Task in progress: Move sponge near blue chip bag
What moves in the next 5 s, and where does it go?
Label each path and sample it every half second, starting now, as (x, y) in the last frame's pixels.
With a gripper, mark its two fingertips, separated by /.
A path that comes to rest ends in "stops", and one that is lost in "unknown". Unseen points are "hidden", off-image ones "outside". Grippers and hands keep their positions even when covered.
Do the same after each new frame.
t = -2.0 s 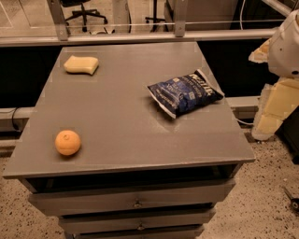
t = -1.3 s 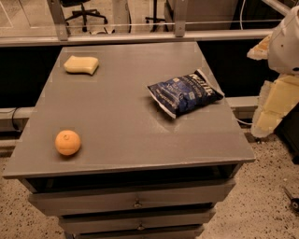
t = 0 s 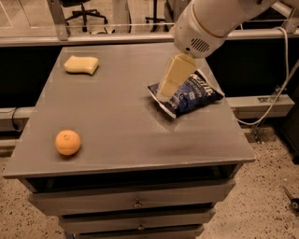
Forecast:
yellow sponge: (81, 65) (81, 65) (81, 65) (81, 65) (81, 65) (81, 65) (81, 65) (81, 65) (83, 63) (84, 57) (101, 63)
robot gripper with yellow fingers: (162, 98)/(171, 32) (138, 92)/(151, 35) (115, 85)/(132, 37) (98, 81)/(116, 40) (82, 77)/(101, 43) (71, 75)/(90, 46) (71, 77)/(88, 49) (76, 75)/(87, 54) (81, 70)/(86, 57) (85, 65)/(89, 52) (102, 70)/(107, 57)

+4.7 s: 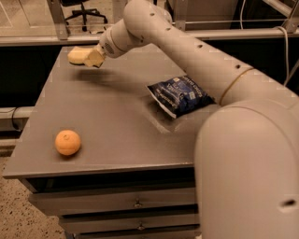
yellow sponge: (85, 56) (109, 66) (128, 74) (144, 81) (161, 88) (187, 97) (218, 102) (241, 103) (245, 111) (239, 119) (220, 114)
blue chip bag: (185, 93) (185, 93) (185, 94) (185, 94) (185, 94) (188, 97) (193, 101) (196, 103) (196, 103) (195, 102) (190, 97)
robot gripper with yellow fingers: (86, 64)/(91, 51) (110, 74)/(114, 60) (129, 82)/(133, 68) (145, 89)/(149, 75) (162, 96)/(166, 82) (188, 107)/(195, 89) (217, 114)/(228, 94) (240, 116)/(253, 95) (245, 124)/(256, 102) (239, 132)/(249, 109) (220, 126)/(228, 104)

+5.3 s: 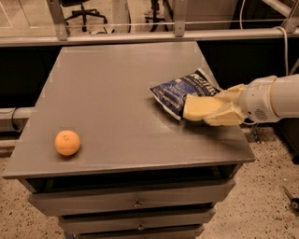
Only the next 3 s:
yellow sponge: (206, 109) (202, 110) (199, 111) (197, 112) (198, 109) (198, 117) (198, 117)
robot gripper with yellow fingers: (206, 120)/(213, 99) (202, 121)/(210, 100) (198, 122)/(206, 101) (197, 123)/(206, 102) (197, 121)/(207, 98) (198, 129)/(223, 85) (209, 135)/(238, 82)

